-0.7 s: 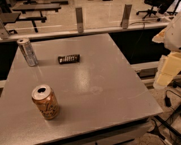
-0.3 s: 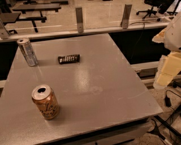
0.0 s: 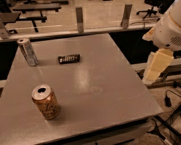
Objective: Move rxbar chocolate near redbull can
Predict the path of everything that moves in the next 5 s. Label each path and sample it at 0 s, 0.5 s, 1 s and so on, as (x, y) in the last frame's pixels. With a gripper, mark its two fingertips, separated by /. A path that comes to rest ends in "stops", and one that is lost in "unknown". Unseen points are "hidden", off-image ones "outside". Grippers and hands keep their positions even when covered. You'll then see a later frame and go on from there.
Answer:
black rxbar chocolate bar: (69, 59) (69, 59) (69, 59) (69, 59) (69, 59) (69, 59) (69, 59) (68, 60) (68, 60) (62, 59) (54, 60)
robot gripper: (147, 82)/(144, 38) (128, 75)/(126, 36) (110, 71)/(108, 36) (92, 68)/(90, 38) (81, 67)/(79, 40) (77, 67)/(77, 43) (75, 66)/(75, 47) (74, 64)/(74, 51) (73, 62)/(73, 56) (67, 61)/(67, 56) (59, 62)/(60, 56)

